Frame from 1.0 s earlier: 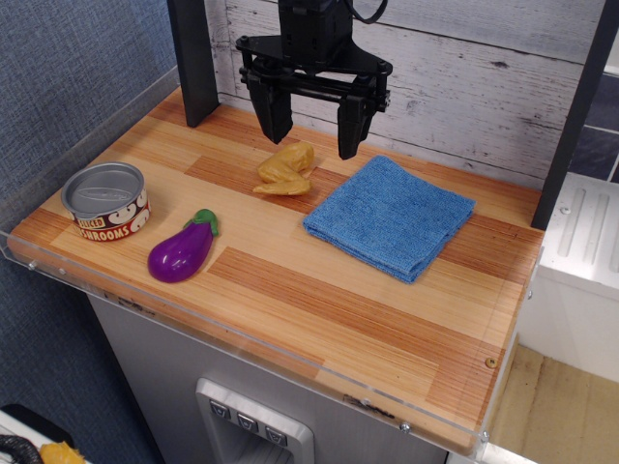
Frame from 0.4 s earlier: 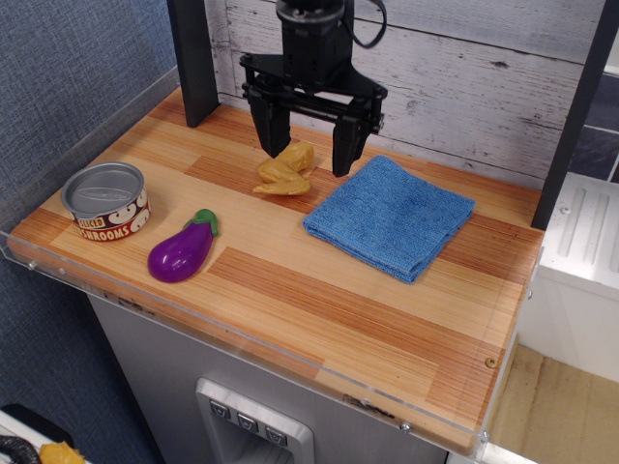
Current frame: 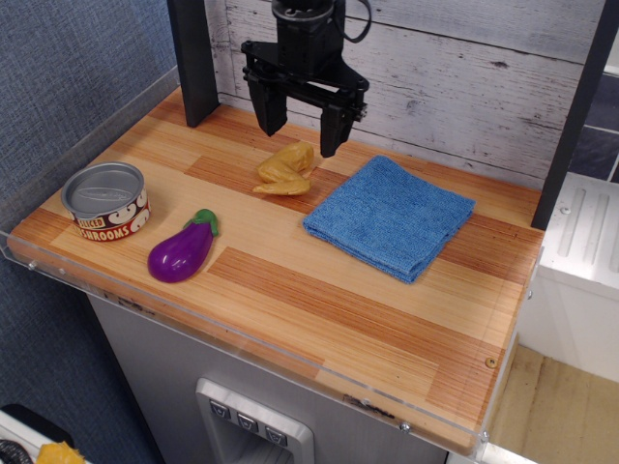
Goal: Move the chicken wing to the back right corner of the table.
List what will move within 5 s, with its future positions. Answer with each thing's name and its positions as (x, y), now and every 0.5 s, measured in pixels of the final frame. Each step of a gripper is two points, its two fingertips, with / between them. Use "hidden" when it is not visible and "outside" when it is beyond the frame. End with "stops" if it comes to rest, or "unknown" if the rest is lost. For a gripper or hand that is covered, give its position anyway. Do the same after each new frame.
yellow toy chicken wing: (285, 170) (285, 170) (285, 170) (285, 170) (285, 169) (288, 158) (308, 206) (333, 269) (352, 321) (355, 319) (339, 321)
black robot gripper: (271, 135)/(326, 158) (276, 139)/(325, 161) (276, 149)/(317, 172) (271, 158)/(308, 178) (273, 160)/(306, 177) (270, 147)/(308, 164) (289, 191)/(329, 212) (312, 251)/(355, 275) (330, 298)/(374, 326) (334, 295)/(381, 327) (319, 295)/(383, 335)

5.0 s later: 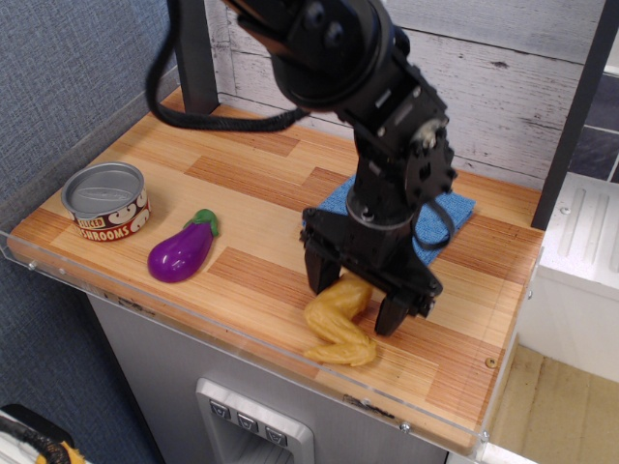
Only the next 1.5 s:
black robot gripper: (319, 295)/(383, 335) (310, 259)/(378, 294) (276, 218)/(348, 248) (241, 178)/(317, 203)

